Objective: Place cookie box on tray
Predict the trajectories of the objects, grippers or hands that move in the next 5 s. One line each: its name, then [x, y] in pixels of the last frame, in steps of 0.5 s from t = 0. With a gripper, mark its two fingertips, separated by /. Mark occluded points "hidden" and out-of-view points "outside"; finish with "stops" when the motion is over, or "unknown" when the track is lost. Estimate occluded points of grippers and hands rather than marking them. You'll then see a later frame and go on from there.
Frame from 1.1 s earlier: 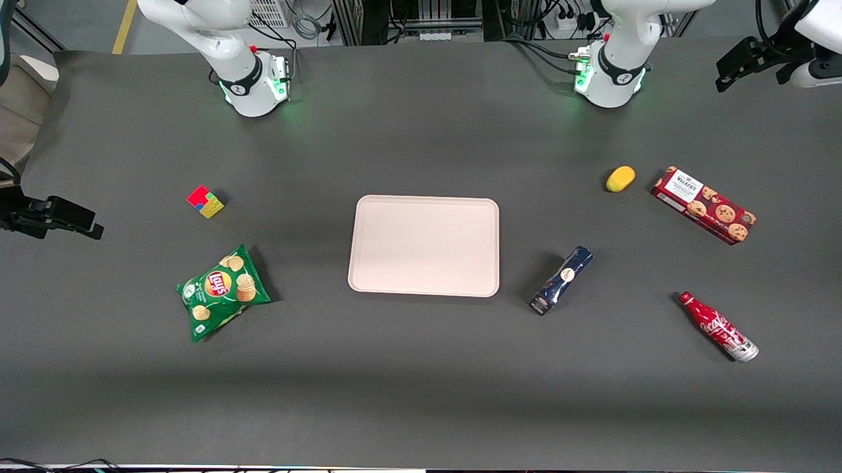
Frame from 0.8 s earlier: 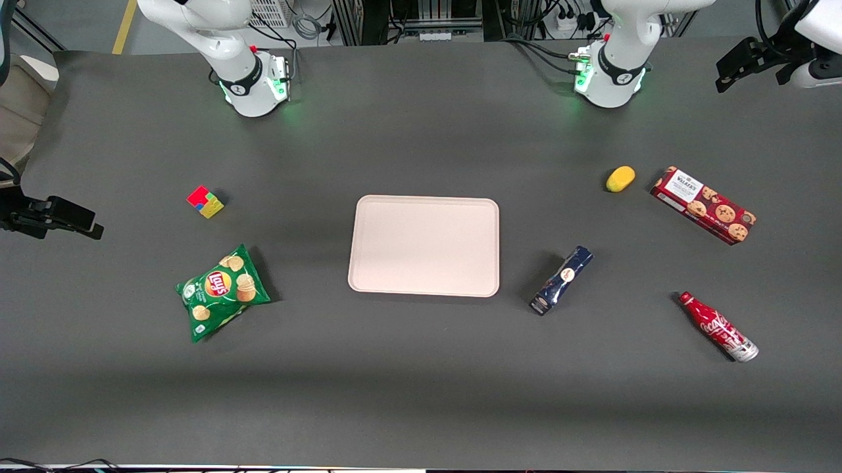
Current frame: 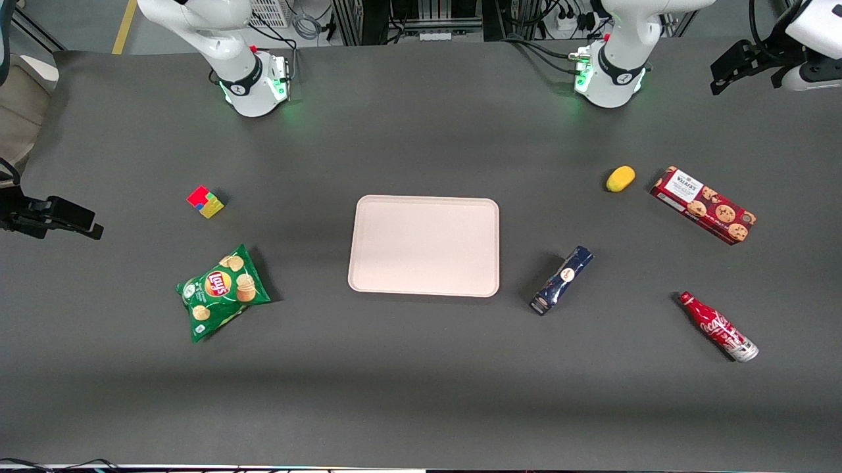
dark blue cookie box: [562, 280] [562, 280] [562, 280] [562, 280] [562, 280] [562, 280] [562, 280] [562, 280] [562, 281] [567, 260] [575, 220]
right gripper: [713, 68]/[714, 93] [689, 83]/[692, 108] [686, 87]/[688, 112] [700, 86]/[702, 112] [662, 132]/[672, 154] [588, 211]/[614, 227] [560, 271]/[586, 285] [551, 273]/[577, 290] [553, 278]/[572, 287] [558, 259]/[578, 264] [565, 222]/[588, 225]

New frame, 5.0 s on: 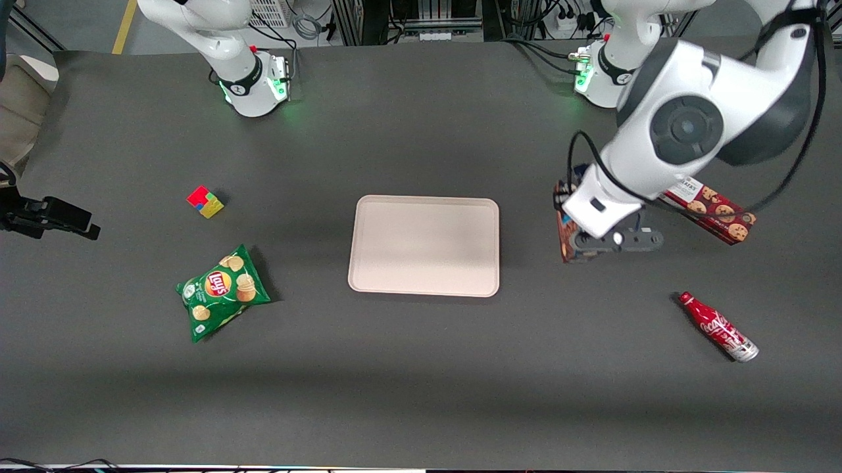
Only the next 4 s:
dark blue cookie box: [575, 218] [504, 192] [487, 218] [482, 228] [484, 234] stops
right gripper: [566, 221]/[588, 223] [495, 196]/[516, 198] [478, 222]/[497, 223] [472, 232]/[492, 234] [475, 238]/[495, 239] [472, 240]/[499, 242] [532, 198]/[564, 198] [706, 139]/[737, 139] [743, 83]/[750, 103]

